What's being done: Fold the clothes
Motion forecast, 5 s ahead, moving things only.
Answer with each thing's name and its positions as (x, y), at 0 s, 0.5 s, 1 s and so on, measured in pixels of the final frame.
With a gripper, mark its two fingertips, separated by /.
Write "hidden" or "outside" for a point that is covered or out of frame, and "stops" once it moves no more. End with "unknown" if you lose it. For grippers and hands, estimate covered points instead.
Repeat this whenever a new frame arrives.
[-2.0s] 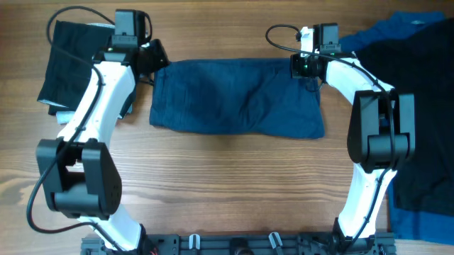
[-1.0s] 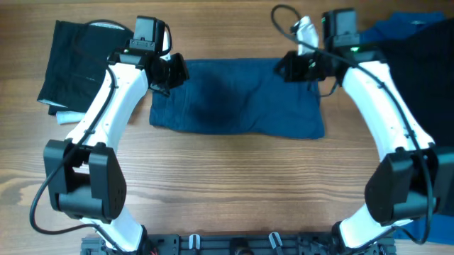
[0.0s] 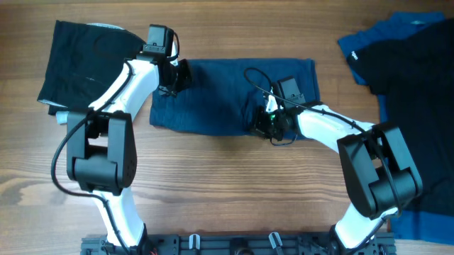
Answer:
navy blue shorts: (236, 98) (236, 98) (236, 98) (236, 98) (236, 98) (236, 98) (236, 98) (235, 98) (229, 99) (223, 100) (216, 95)
robot's left gripper: (189, 83)/(189, 83) (160, 68)/(160, 68) (151, 73)/(151, 73) (152, 82)/(152, 82) (144, 96)/(151, 92) (144, 111)/(160, 102) (153, 113)/(163, 108) (163, 111)/(165, 111) (161, 97)/(161, 97) (158, 75)/(158, 75) (158, 66)/(158, 66)
robot's right gripper: (247, 130)/(248, 130) (245, 92)/(245, 92) (235, 99)/(236, 99) (236, 68)/(236, 68) (232, 72)/(234, 72) (240, 78)/(242, 78) (237, 91)/(239, 91) (239, 97)/(240, 97) (241, 111)/(242, 111) (223, 121)/(223, 121) (221, 129)/(221, 129)

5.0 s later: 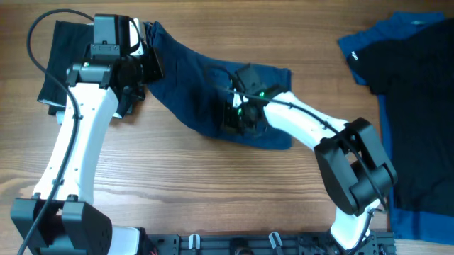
navy blue shorts: (216, 95) (219, 97) (225, 99) (227, 100) (231, 102) (236, 103) (244, 102) (250, 101) (258, 106) stops
robot's left gripper: (158, 66)/(158, 66) (163, 71)/(163, 71) (169, 74)/(170, 74) (168, 76)/(168, 76) (177, 79)/(177, 79) (187, 83)/(187, 83) (213, 83)/(213, 83) (259, 99)/(259, 99) (278, 85)/(295, 90) (245, 66)/(245, 66) (244, 80)/(244, 80)
robot's right gripper: (221, 129)/(221, 129) (223, 125)/(223, 125) (218, 115)/(218, 115) (222, 93)/(222, 93) (210, 87)/(210, 87) (236, 68)/(236, 68) (311, 89)/(313, 89) (320, 90)/(321, 91) (317, 87)/(319, 88) (291, 103)/(291, 103) (280, 133)/(281, 133)

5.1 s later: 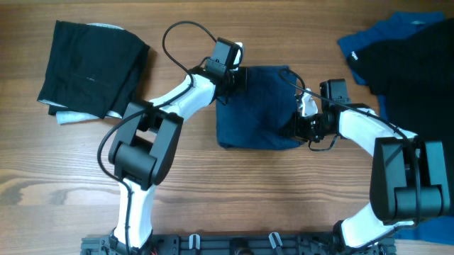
navy blue shorts: (259, 108) (259, 108) (259, 108) (259, 108) (259, 108) (259, 108) (255, 106) (250, 103) (249, 102) (248, 101) (241, 96)
robot's left gripper: (244, 77)/(244, 77) (237, 83)/(238, 83) (244, 118)/(244, 118) (238, 135)/(239, 135) (237, 138)/(237, 138) (237, 138)/(237, 138) (204, 126)/(207, 126) (184, 78)/(210, 74) (238, 139)/(239, 139) (250, 157)/(250, 157) (208, 139)/(208, 139)
robot's right gripper: (281, 133)/(281, 133) (280, 86)/(282, 86) (281, 80)/(282, 80) (287, 66)/(288, 65) (306, 67)/(311, 68) (350, 72)/(374, 86) stops

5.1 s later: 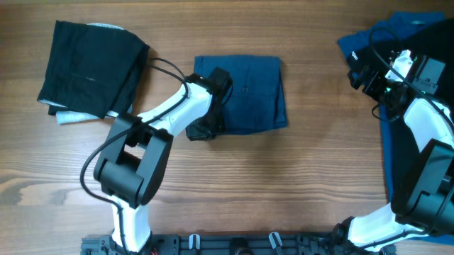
navy blue shorts: (240, 95) (240, 95) (240, 95) (232, 87) (209, 76) (166, 66) (123, 57) (94, 52) (92, 57) stops
robot's left gripper: (207, 139)/(207, 139) (190, 98)/(225, 95) (193, 117)/(224, 113) (211, 115)/(212, 115) (171, 77)/(172, 77) (118, 61)/(119, 60) (71, 62)/(72, 62) (53, 77)/(68, 70) (52, 63)/(61, 56) (118, 76)/(118, 76) (82, 58)/(82, 58)

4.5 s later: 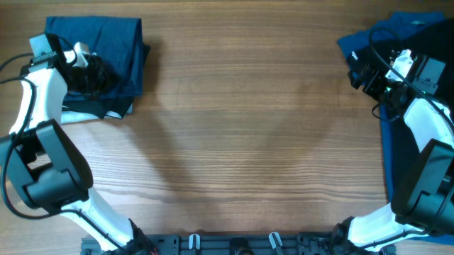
robot's left gripper: (119, 77)/(119, 77) (73, 57)/(73, 57) (47, 87)/(48, 85) (38, 88)/(38, 88) outside/(14, 38) outside/(20, 44) outside/(20, 45) outside/(20, 45) outside/(20, 45) outside/(20, 45) (4, 68)/(29, 35)
robot's right gripper: (350, 72)/(374, 86) (350, 72)/(374, 86) (350, 72)/(374, 86) (350, 72)/(374, 86) (350, 72)/(374, 86) (349, 45)/(387, 45) (330, 151)/(383, 125) (320, 129)/(364, 118) (312, 133)/(350, 126) stops

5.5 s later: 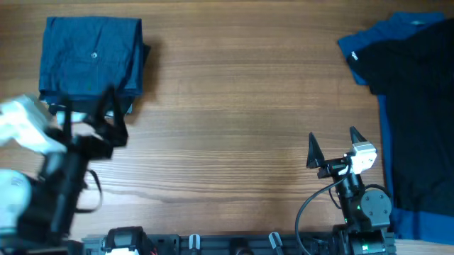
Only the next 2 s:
robot's left gripper: (68, 91)/(112, 83) (115, 132)/(147, 126) (126, 132)/(159, 132) (126, 136)/(162, 136) (126, 136)/(162, 136)

